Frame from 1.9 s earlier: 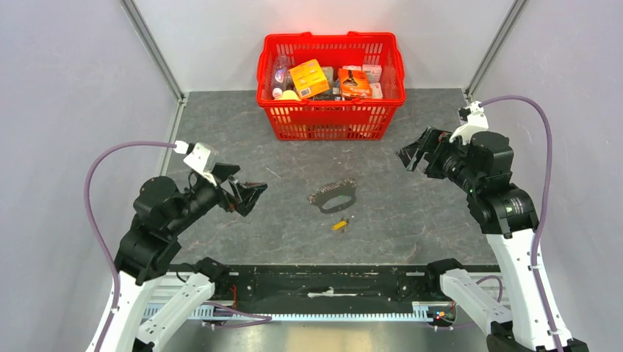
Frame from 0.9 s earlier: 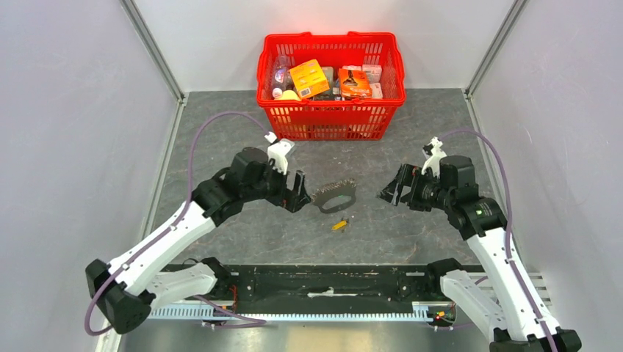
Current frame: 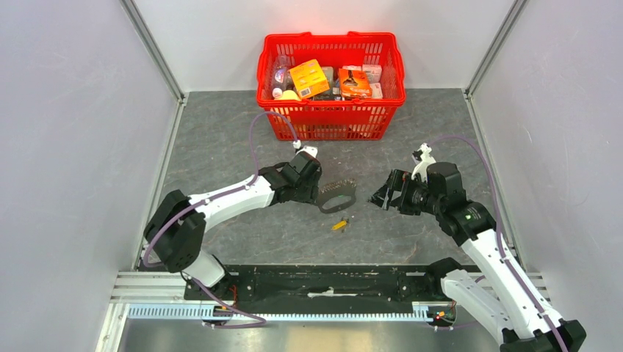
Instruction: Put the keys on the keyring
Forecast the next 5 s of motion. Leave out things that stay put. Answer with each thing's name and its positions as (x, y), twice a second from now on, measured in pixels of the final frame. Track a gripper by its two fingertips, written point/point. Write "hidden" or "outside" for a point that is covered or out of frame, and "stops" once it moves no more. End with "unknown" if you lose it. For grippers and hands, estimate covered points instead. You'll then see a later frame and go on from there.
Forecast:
metal keyring plate: (334, 196) (334, 196) (334, 196) (334, 196) (334, 196) (334, 196) (334, 196) (330, 197) (311, 203) (317, 211) (329, 238)
key with green tag: hidden hidden hidden hidden hidden hidden hidden hidden (294, 212) (324, 227) (331, 254)
robot's left gripper: (299, 194)/(314, 196) (307, 202)/(315, 203) (310, 204)/(315, 205) (311, 204)/(313, 205) (310, 205)/(311, 205) (311, 203)/(313, 203) (313, 202)/(313, 202) (313, 192)/(313, 192) (316, 186)/(316, 186) (319, 204)/(319, 204) (319, 225)/(319, 225)
robot's right gripper: (369, 199)/(389, 203) (367, 200)/(388, 203) (367, 200)/(387, 203) (367, 200)/(386, 204) (367, 201)/(386, 204) (366, 201)/(386, 204) (366, 202)/(386, 205) (364, 205)/(384, 207) (360, 199)/(379, 197) (352, 203)/(368, 192) (352, 222)/(358, 203)

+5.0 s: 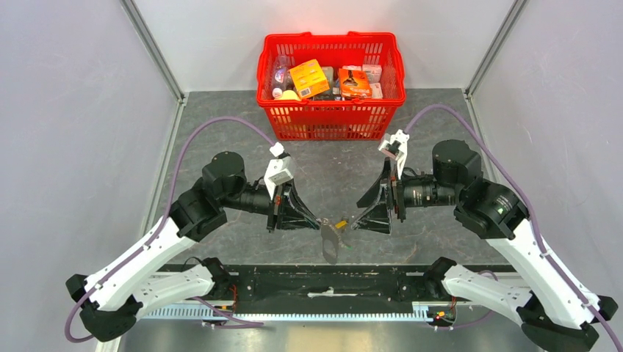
metal keyring plate: (330, 240) (323, 247) (320, 245) (321, 241) (322, 246) (324, 250) (323, 249) (320, 244) (323, 233) (309, 206) (306, 185)
key with green tag: (332, 256) (315, 276) (307, 267) (315, 252) (320, 261) (330, 272) (327, 264) (324, 258) (338, 257) (310, 219) (307, 203)
robot's left gripper: (319, 226)/(319, 226) (321, 231)/(321, 231) (321, 235)/(321, 235) (322, 234)/(322, 234) (321, 236)/(321, 236) (320, 238)/(320, 238) (323, 233)/(320, 239) (321, 226)/(319, 235) (309, 205)/(310, 215) (296, 182)/(301, 188) (293, 179)/(298, 184)
robot's right gripper: (351, 223)/(356, 204) (332, 241)/(333, 220) (330, 232)/(332, 215) (323, 235)/(324, 223) (320, 235)/(321, 228) (320, 233)/(320, 231) (319, 232)/(319, 232) (320, 222)/(320, 222) (321, 209)/(321, 209) (314, 187)/(314, 187) (315, 168)/(315, 168)

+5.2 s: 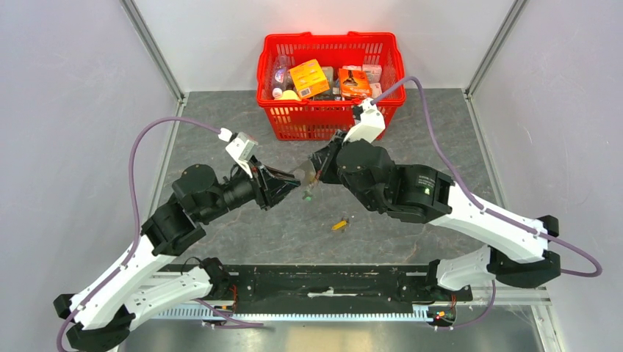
metal keyring plate: (306, 175) (304, 177) (302, 167) (300, 166) (298, 167) (297, 167) stops
key with green tag: (307, 195) (314, 205) (311, 189) (311, 186) (305, 183) (303, 187) hidden (308, 179) (299, 189) (293, 199) (298, 196)
robot's left gripper: (296, 177)/(300, 181) (295, 173)/(299, 176) (298, 168)/(302, 171) (294, 156)/(301, 160) (288, 154)/(300, 163) (289, 151)/(300, 160) (297, 150)/(305, 157) (298, 151)/(298, 151) (298, 152)/(298, 152) (294, 150)/(294, 150) (284, 154)/(284, 154)
robot's right gripper: (312, 153)/(312, 153) (312, 152)/(312, 152) (307, 148)/(307, 148) (303, 140)/(303, 140) (304, 139)/(304, 139) (298, 138)/(298, 138) (294, 140)/(294, 140) (292, 141)/(292, 141) (292, 143)/(292, 143) (291, 143)/(291, 143) (300, 141)/(300, 141)

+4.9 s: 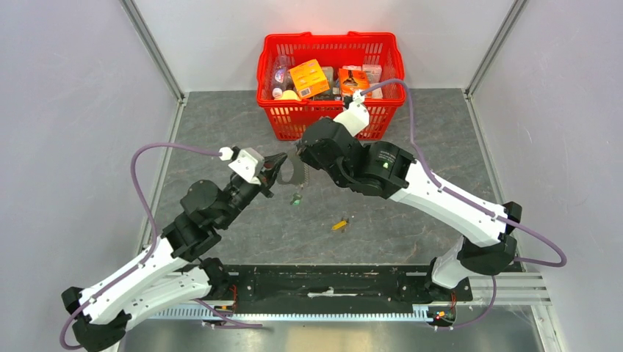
metal keyring plate: (292, 169) (299, 163) (301, 165) (304, 165) (302, 165) (299, 165) (300, 167) (301, 166) (304, 173) (308, 193) (313, 209)
key with green tag: (296, 199) (308, 183) (308, 191) (314, 188) (304, 191) (299, 185) (300, 194) (305, 188) (310, 197) (313, 216) (314, 234)
robot's left gripper: (286, 154)/(286, 154) (290, 151)/(300, 160) (292, 148)/(303, 158) (297, 147)/(303, 152) (297, 146)/(297, 146) (296, 146)/(296, 146) (296, 148)/(296, 148) (295, 148)/(295, 148) (297, 156)/(297, 156) (303, 178)/(303, 178) (308, 193)/(308, 193)
robot's right gripper: (299, 142)/(299, 142) (300, 141)/(300, 141) (298, 140)/(298, 140) (298, 140)/(298, 140) (297, 140)/(297, 140) (297, 140)/(297, 140) (298, 141)/(300, 142) (304, 139)/(309, 142) (317, 151)/(326, 151) (329, 201)/(336, 184) (327, 208)/(331, 188)

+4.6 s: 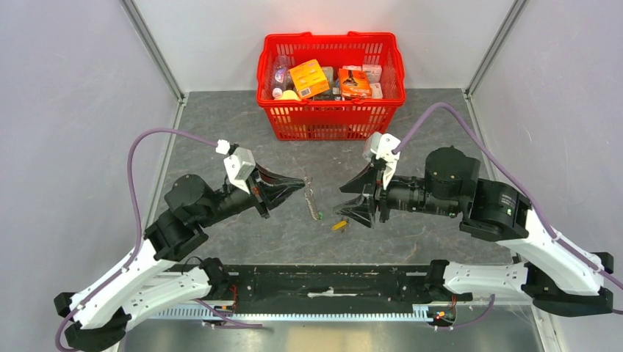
metal keyring plate: (311, 199) (314, 213) (313, 217) (311, 221) (308, 223) (305, 226) (306, 226) (308, 226) (309, 225) (308, 228) (301, 231)
key with green tag: (319, 215) (312, 241) (318, 243) (319, 247) (303, 253) (302, 252) (307, 246) (308, 247) (311, 248) (313, 247) (304, 252)
robot's left gripper: (304, 183)/(304, 183) (309, 196)/(309, 196) (307, 207)/(307, 207) (306, 209)/(306, 209) (305, 211)/(305, 211) (304, 211)/(303, 216) (306, 209)/(305, 214) (308, 210)/(308, 210) (308, 211)/(308, 211) (307, 212)/(307, 212) (298, 216)/(298, 216)
robot's right gripper: (334, 207)/(339, 188) (323, 207)/(326, 188) (322, 210)/(323, 191) (313, 217)/(312, 200) (310, 208)/(310, 208) (309, 207)/(309, 207) (308, 207)/(308, 207) (307, 207)/(307, 207) (312, 212)/(312, 201) (336, 208)/(340, 190) (343, 201)/(354, 194)

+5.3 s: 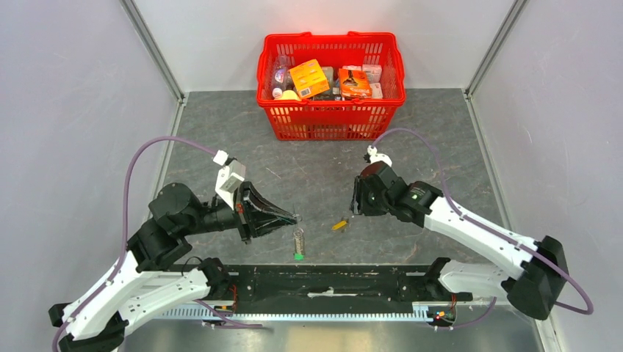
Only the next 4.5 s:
robot's right gripper: (352, 207)/(363, 207) (343, 224)/(353, 226) (333, 224)/(343, 228) (333, 222)/(342, 226) (336, 210)/(345, 215) (331, 200)/(340, 204) (351, 203)/(360, 204) (343, 212)/(356, 212) (339, 214)/(350, 214) (342, 217)/(350, 218)

